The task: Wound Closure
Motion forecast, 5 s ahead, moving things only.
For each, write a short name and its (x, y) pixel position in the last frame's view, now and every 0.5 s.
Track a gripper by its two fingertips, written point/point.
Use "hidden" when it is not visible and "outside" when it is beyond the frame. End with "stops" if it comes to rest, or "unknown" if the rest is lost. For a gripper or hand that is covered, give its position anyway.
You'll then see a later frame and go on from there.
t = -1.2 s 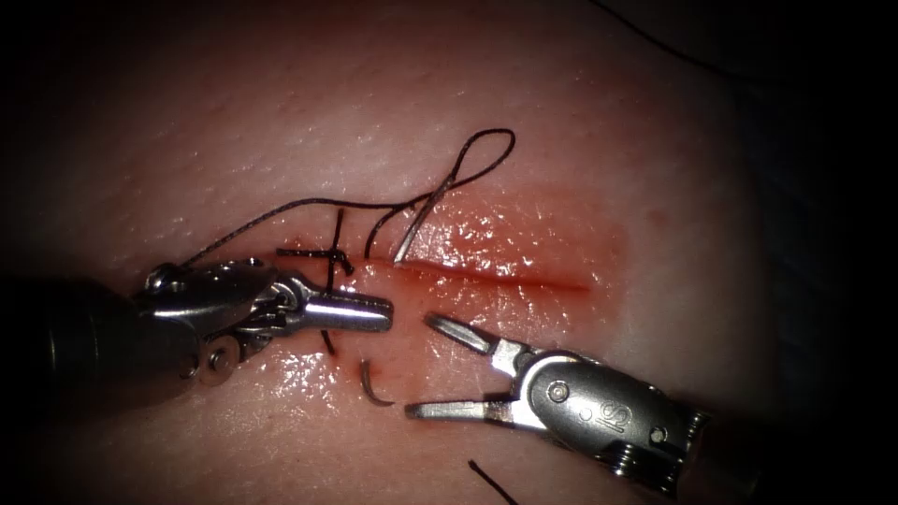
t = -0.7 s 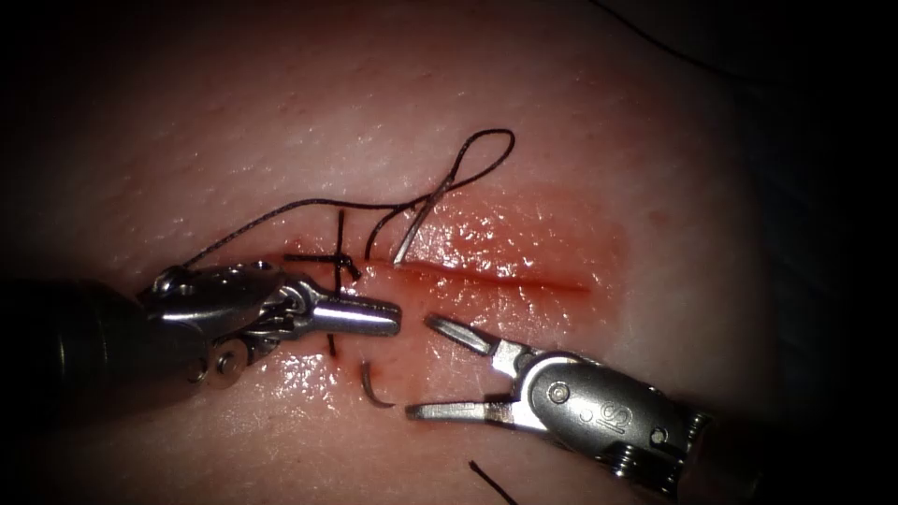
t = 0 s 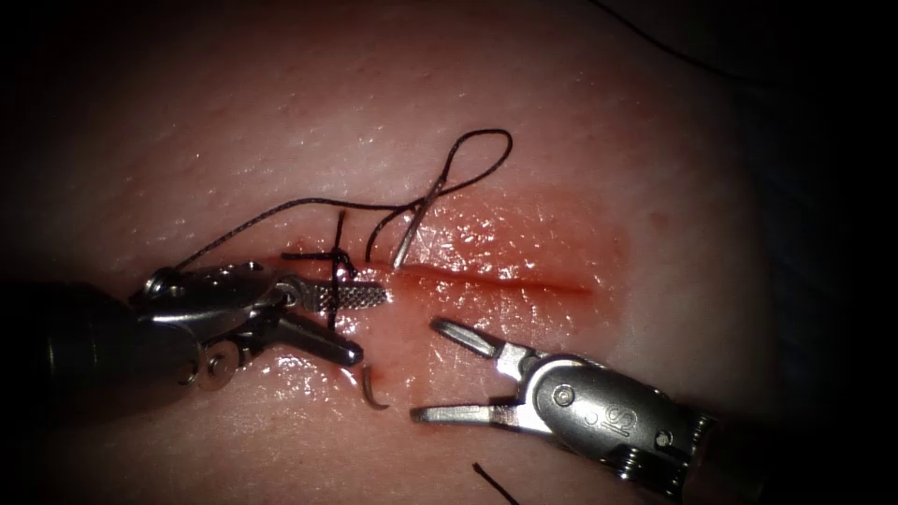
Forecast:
curved metal suture needle: (389, 314) (387, 318) (389, 318) (391, 319) (392, 319) (393, 320) (390, 317) (388, 314) (385, 312) (382, 317) (346, 324)
black suture thread: (379, 202) (360, 209) (351, 212) (350, 213) (356, 211) (362, 209) (357, 212) (352, 214) (350, 219) (362, 231) (334, 247)
left gripper: (386, 295)/(358, 358) (355, 324)/(317, 400) (329, 331)/(281, 446) (328, 326)/(278, 473) (357, 323)/(323, 468) (387, 320)/(368, 464) (395, 338)/(381, 444) (403, 357)/(395, 423) (410, 368)/(406, 402) (411, 351)/(407, 379) (382, 322)/(383, 335)
right gripper: (434, 324)/(413, 415) (437, 327)/(416, 419) (443, 329)/(422, 421) (451, 332)/(428, 423) (459, 334)/(437, 425) (467, 337)/(445, 426) (466, 340)/(443, 430) (464, 343)/(442, 433) (462, 344)/(439, 435) (457, 341)/(434, 431) (452, 334)/(429, 424)

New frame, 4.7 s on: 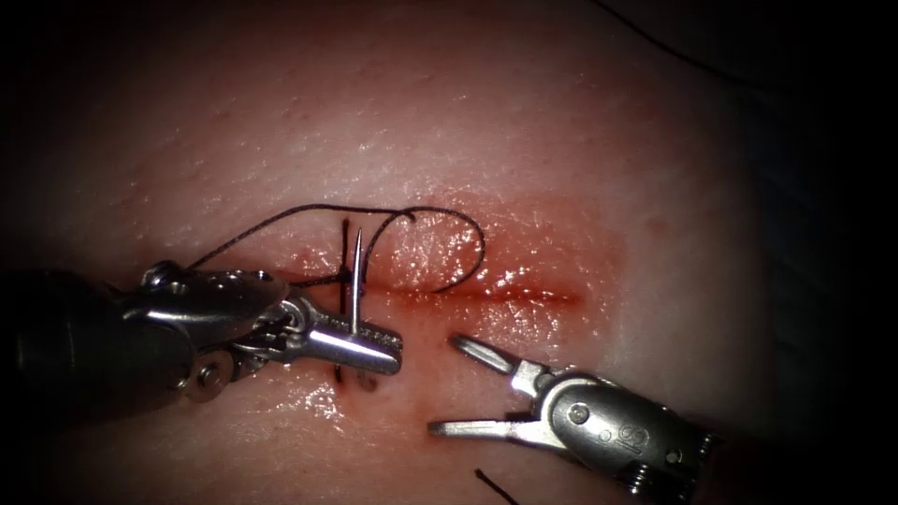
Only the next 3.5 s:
curved metal suture needle: (365, 316) (334, 330) (306, 275) (276, 156) hidden hidden (175, 59) (187, 130)
black suture thread: (368, 236) (312, 255) (333, 253) (331, 219) (347, 137) (342, 123) (382, 137) (391, 147)
left gripper: (401, 345)/(397, 366) (369, 307)/(373, 314) (337, 289)/(324, 324) (313, 198)/(305, 252) outside outside (202, 76)/(206, 129) (177, 198)/(180, 246)

